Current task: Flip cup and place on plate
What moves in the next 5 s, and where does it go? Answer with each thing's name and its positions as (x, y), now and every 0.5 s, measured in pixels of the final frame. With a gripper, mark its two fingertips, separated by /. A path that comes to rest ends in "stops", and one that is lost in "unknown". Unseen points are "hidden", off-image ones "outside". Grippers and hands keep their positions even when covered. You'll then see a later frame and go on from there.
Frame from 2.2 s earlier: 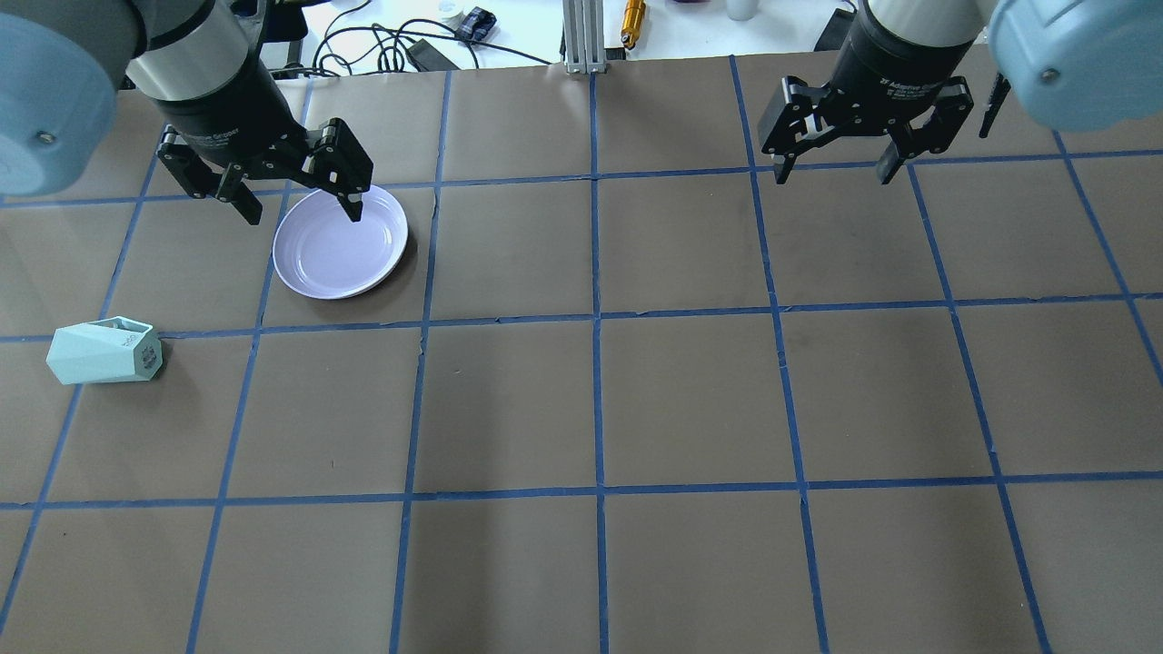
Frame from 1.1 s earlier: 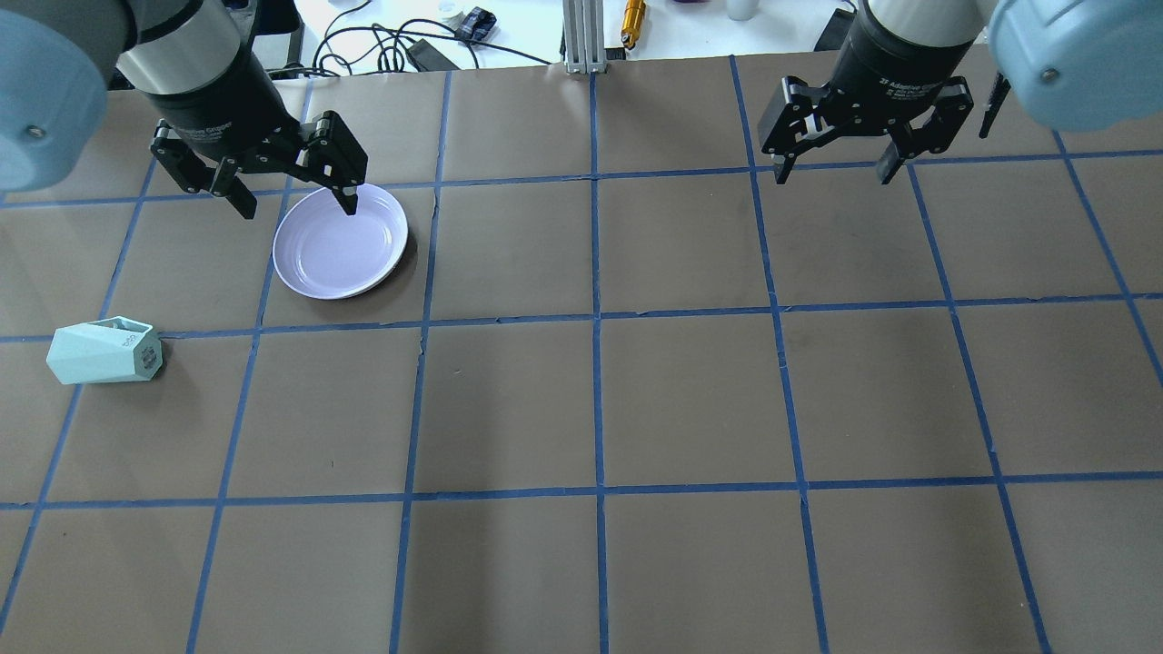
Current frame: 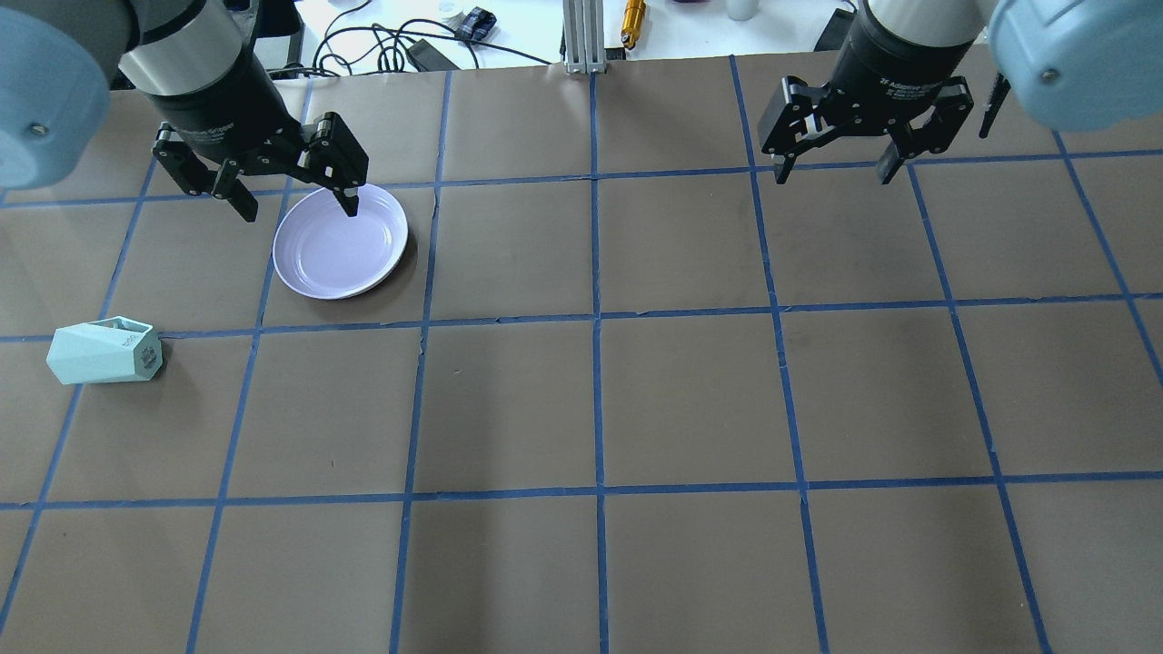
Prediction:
robot's left gripper: (261, 215)/(352, 210) (223, 212)/(311, 208) (126, 228)/(210, 216) (70, 253)/(138, 229) (23, 285)/(77, 264) (7, 300)/(50, 283) (10, 320)/(43, 306) (45, 348)/(64, 335) (62, 360)/(70, 344) (79, 373)/(77, 355) (94, 364)/(90, 354)

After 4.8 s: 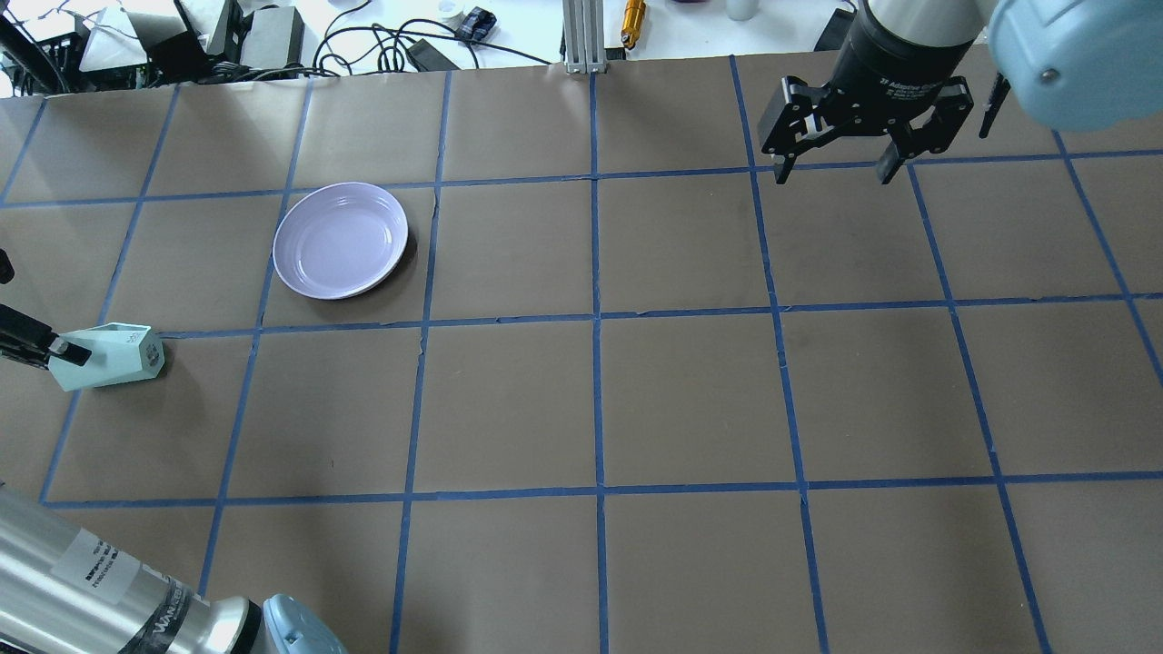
mint green hexagonal cup: (107, 356) (110, 349) (109, 323) (106, 295) (104, 267) (134, 240) (169, 212) (211, 213) (253, 216) (288, 215) (312, 217)
robot's left gripper: (90, 369)/(86, 357) (97, 353)/(95, 347) (98, 336)/(97, 334) (92, 297)/(91, 295) (92, 261)/(93, 259) (123, 225)/(126, 223) (180, 203)/(185, 202) (229, 226)/(235, 226) (274, 220)/(280, 222) (307, 222)/(311, 225) (325, 228)/(329, 231)

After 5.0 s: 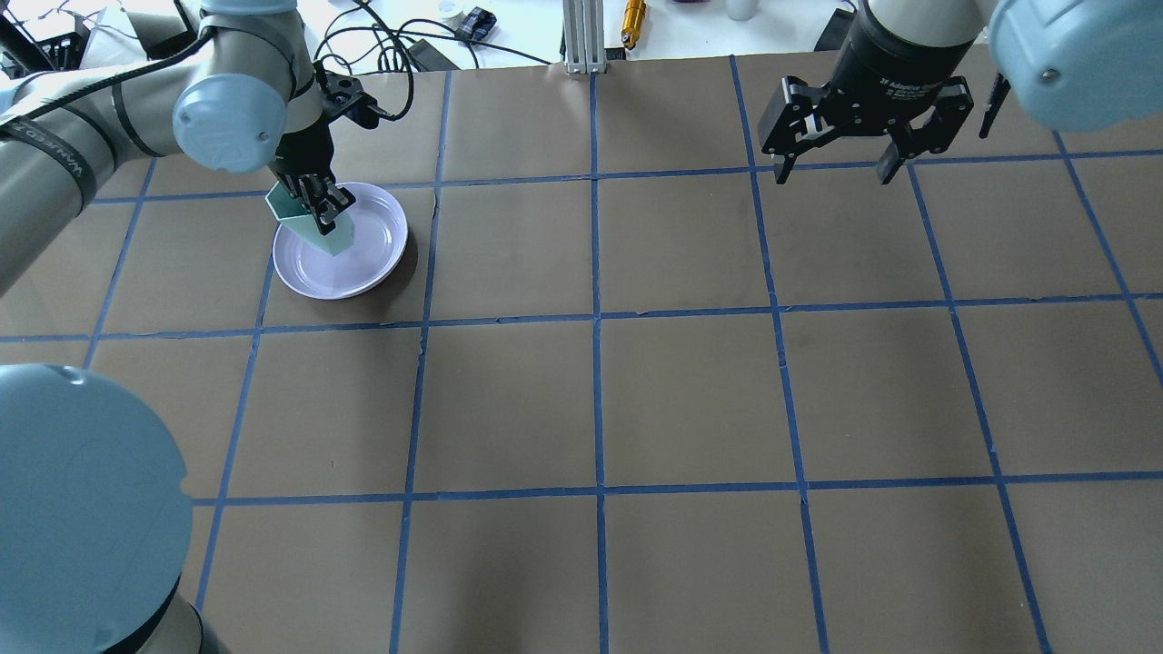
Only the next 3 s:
robot's left gripper: (324, 227)/(328, 230) (338, 233)/(342, 236) (333, 222)/(362, 243) (314, 192)/(367, 223) (297, 190)/(368, 205) (285, 206)/(373, 208) (277, 253)/(370, 257)

